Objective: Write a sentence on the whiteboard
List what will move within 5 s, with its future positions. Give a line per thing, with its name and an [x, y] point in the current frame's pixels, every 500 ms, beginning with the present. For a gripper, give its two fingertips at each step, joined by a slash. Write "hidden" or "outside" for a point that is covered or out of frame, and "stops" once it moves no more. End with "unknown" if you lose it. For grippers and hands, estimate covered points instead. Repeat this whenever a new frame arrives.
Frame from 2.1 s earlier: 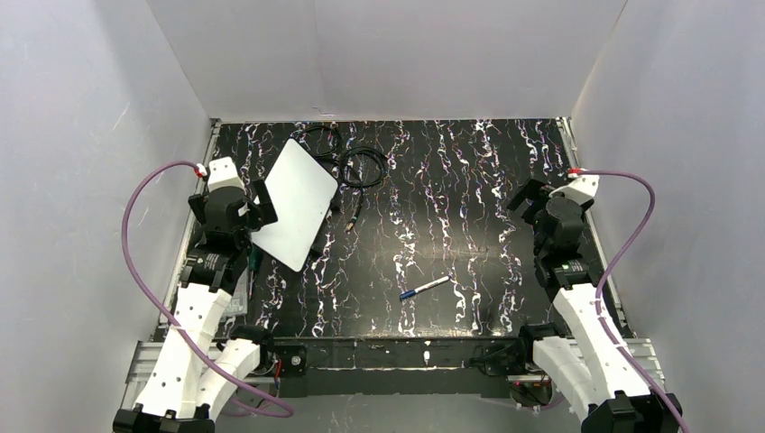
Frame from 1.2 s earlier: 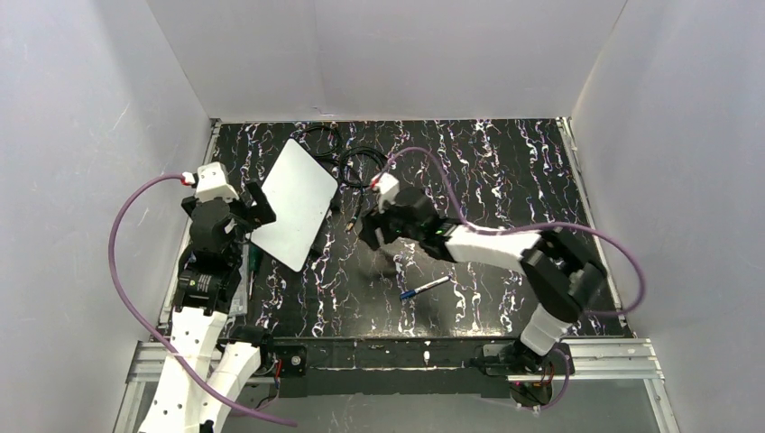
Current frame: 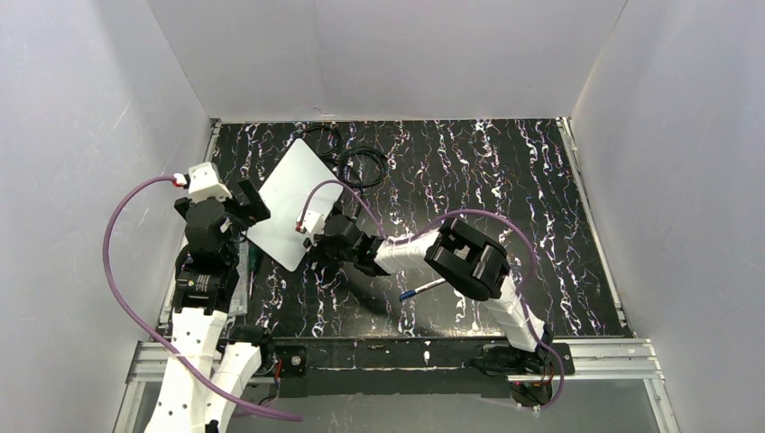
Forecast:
small whiteboard: [294, 205] [330, 205] [357, 205] stops
white marker pen: [426, 287] [426, 287] hidden hidden [426, 287] [426, 287] [422, 289] [414, 298] [405, 309] [401, 312] [399, 289]
robot's left gripper: [215, 204]/[256, 190] [214, 204]/[254, 190] [221, 204]/[262, 191] [272, 200]/[310, 204] [383, 258]/[400, 286] [403, 290]/[411, 307] [411, 292]/[412, 295] [395, 297]/[396, 299] [382, 314]/[383, 317] [381, 314]/[381, 316] [372, 288]/[380, 313]
robot's right gripper: [310, 253]/[312, 250] [336, 256]/[340, 253] [348, 258]/[359, 252] [364, 256]/[396, 243] [447, 210]/[480, 212] [460, 221]/[492, 225] [461, 220]/[492, 225] [446, 235]/[474, 234] [410, 302]/[419, 295] [409, 317]/[412, 313] [404, 303]/[405, 302]

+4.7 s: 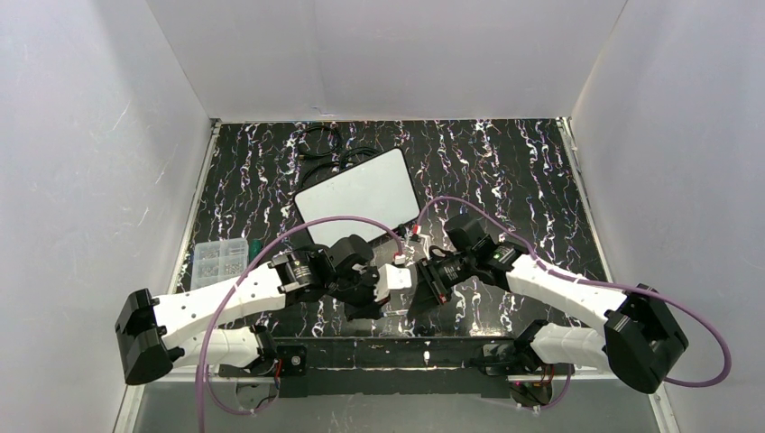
white marker pen: [400, 312] [398, 268] [397, 236] [398, 239] [399, 241] [408, 237] [420, 229] [419, 229] [407, 231] [373, 231] [341, 228]
blue marker cap: hidden hidden [381, 224] hidden hidden hidden hidden hidden [356, 285] stops
robot's left gripper: [380, 314]/[380, 316] [357, 256]/[383, 280] [369, 230]/[391, 226] [381, 221]/[387, 218] [373, 211]/[375, 210] [339, 206]/[342, 205] [372, 277]/[376, 277] [372, 284]/[385, 287] [347, 242]/[376, 252] [284, 203]/[313, 203] [292, 203]/[306, 202]
robot's right gripper: [407, 315]/[408, 315] [405, 274]/[407, 273] [405, 246]/[407, 245] [402, 249]/[403, 247] [403, 251]/[405, 250] [416, 251]/[418, 249] [423, 241]/[425, 240] [423, 240]/[425, 240] [423, 240]/[426, 240] [377, 240]/[380, 239] [345, 236]/[348, 234]

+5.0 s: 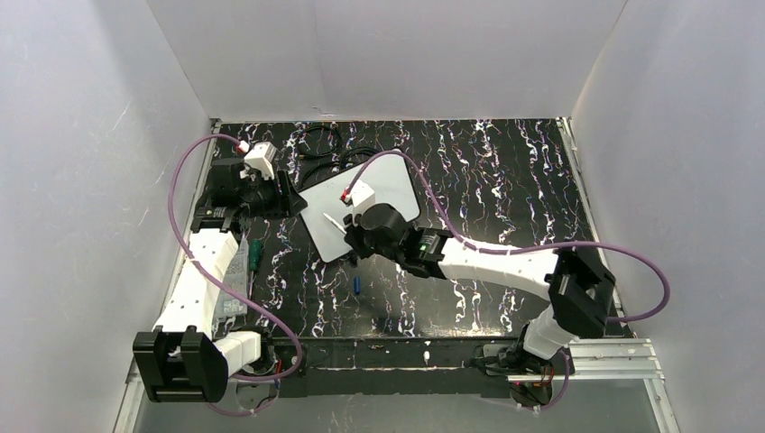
white marker pen: [342, 228] [330, 225] [327, 225] [332, 240] [331, 233] [328, 226] [326, 225] [328, 224] [329, 227] [331, 233] [337, 239]
robot's right gripper: [346, 237]/[349, 235] [334, 234]/[337, 232] [332, 232]/[334, 230] [337, 246]/[340, 244] [342, 253]/[344, 251] [331, 232]/[334, 230] [329, 234]/[332, 232] [334, 232]/[337, 230] [339, 240]/[341, 238] [336, 245]/[339, 243] [350, 256]/[352, 254]

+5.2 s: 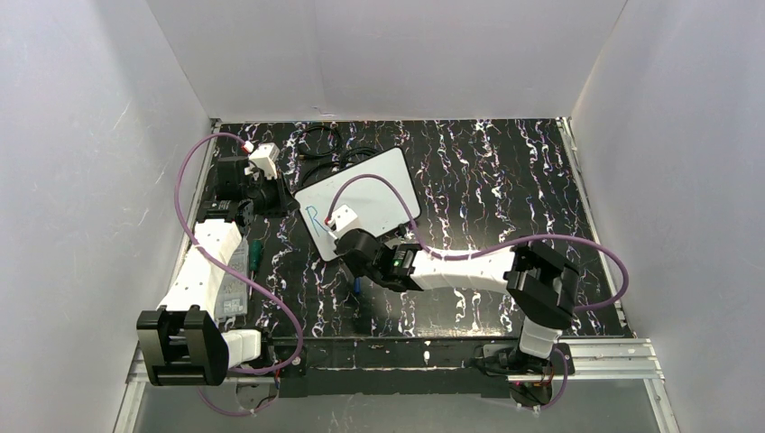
white marker pen: [342, 243] [342, 233] [342, 234] [341, 236] [344, 236] [339, 227] [339, 227] [344, 227] [347, 228] [348, 231] [351, 234]
robot's right gripper: [349, 255]/[352, 253] [348, 245]/[351, 243] [349, 242]/[351, 240] [348, 245]/[350, 243] [352, 254]/[355, 252] [343, 235]/[345, 233] [345, 239]/[347, 237] [349, 236]/[352, 234] [355, 238]/[357, 237] [353, 242]/[355, 240] [360, 249]/[363, 247]

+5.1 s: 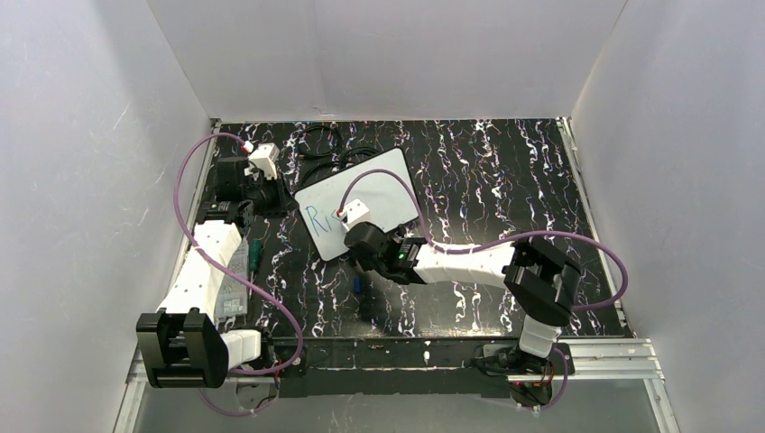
robot's right gripper: [361, 250]/[364, 248] [359, 259]/[362, 257] [364, 248]/[366, 246] [365, 244]/[367, 242] [367, 244]/[370, 242] [367, 235]/[370, 233] [363, 242]/[365, 240] [367, 250]/[369, 249] [373, 250]/[375, 249] stops

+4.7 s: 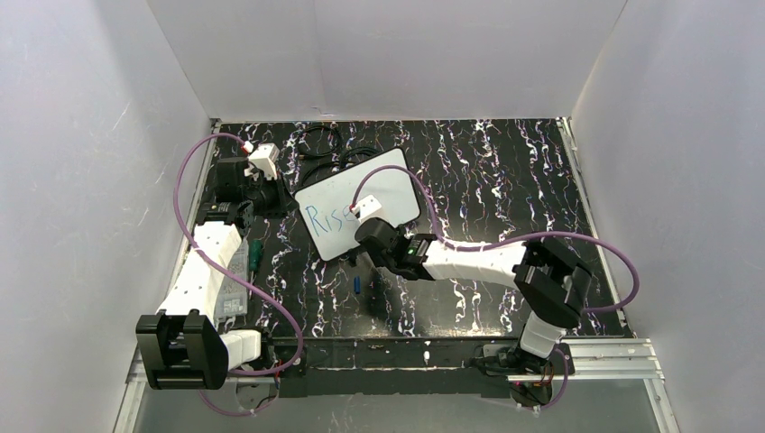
white marker pen: [365, 230] [362, 231] [363, 232] [373, 226] [380, 218] [380, 218] [377, 221] stops
robot's right gripper: [375, 247]/[378, 245] [375, 248]/[378, 247] [376, 253]/[379, 251] [377, 243]/[380, 241] [386, 232]/[388, 230] [385, 235]/[387, 233] [383, 233]/[385, 232] [382, 238]/[384, 236] stops

